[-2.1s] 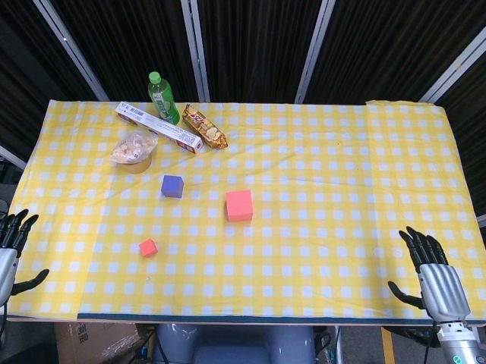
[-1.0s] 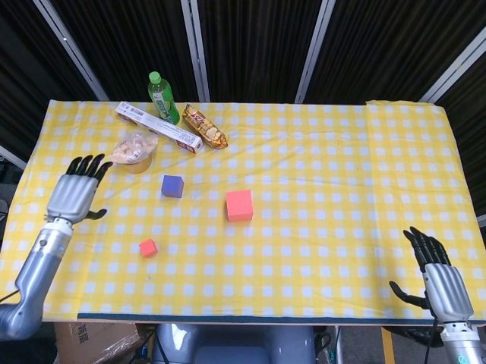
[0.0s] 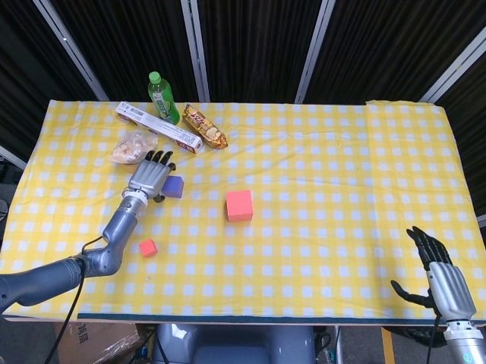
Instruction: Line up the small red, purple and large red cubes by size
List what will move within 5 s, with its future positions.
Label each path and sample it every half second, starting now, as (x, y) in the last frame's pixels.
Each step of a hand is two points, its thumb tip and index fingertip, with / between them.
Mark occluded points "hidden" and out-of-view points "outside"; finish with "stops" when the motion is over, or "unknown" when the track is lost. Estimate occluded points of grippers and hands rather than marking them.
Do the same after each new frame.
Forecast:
purple cube: (172, 187) (178, 190) (187, 196) (198, 207) (208, 209) (212, 209) (215, 209) stops
left robot hand: (163, 198)/(175, 168) (170, 201)/(179, 174) (180, 205)/(185, 183) (191, 218)/(194, 195) (202, 220)/(204, 196) (207, 220)/(209, 197) (209, 220)/(212, 196) (206, 219)/(211, 191) (199, 217)/(206, 188) (188, 226)/(197, 202) (198, 232)/(207, 209)

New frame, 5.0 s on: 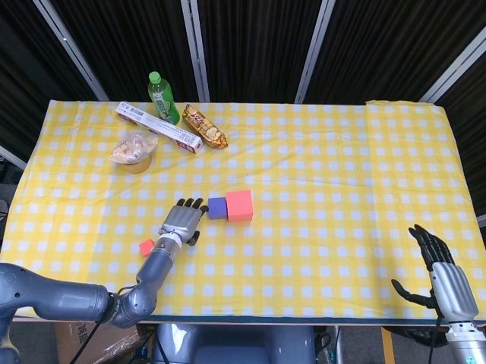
small red cube: (148, 248) (148, 248) (148, 248) (148, 248) (148, 248) (148, 248) (148, 248) (150, 249) (150, 235) (168, 219) (186, 213)
left robot hand: (198, 232)/(207, 209) (192, 231)/(202, 205) (163, 234)/(178, 206) (134, 245)/(157, 222) (125, 255)/(149, 232) (138, 253)/(158, 234) (139, 249)/(157, 233) (142, 252)/(159, 238) (142, 240)/(154, 223) (162, 226)/(167, 209) (181, 221)/(184, 204)

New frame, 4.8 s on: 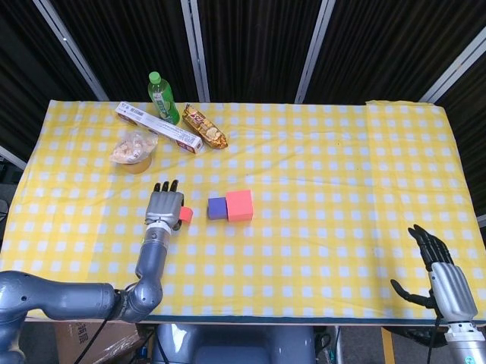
small red cube: (185, 215) (190, 212) (197, 214) (200, 212) stops
left robot hand: (179, 222)/(182, 206) (185, 221)/(187, 203) (193, 223)/(193, 204) (195, 221)/(195, 203) (194, 220)/(194, 202) (196, 220)/(195, 200) (192, 219)/(192, 196) (178, 219)/(181, 198) (166, 229)/(172, 212) (176, 231)/(185, 211) (182, 235)/(192, 213)

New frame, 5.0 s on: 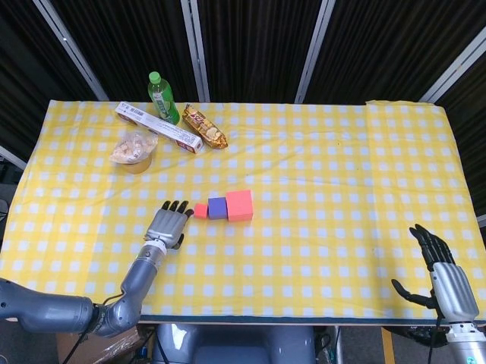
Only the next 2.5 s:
left robot hand: (182, 235)/(192, 213) (184, 236)/(194, 214) (187, 237)/(196, 215) (188, 237)/(197, 215) (184, 238)/(194, 214) (134, 242)/(139, 195)

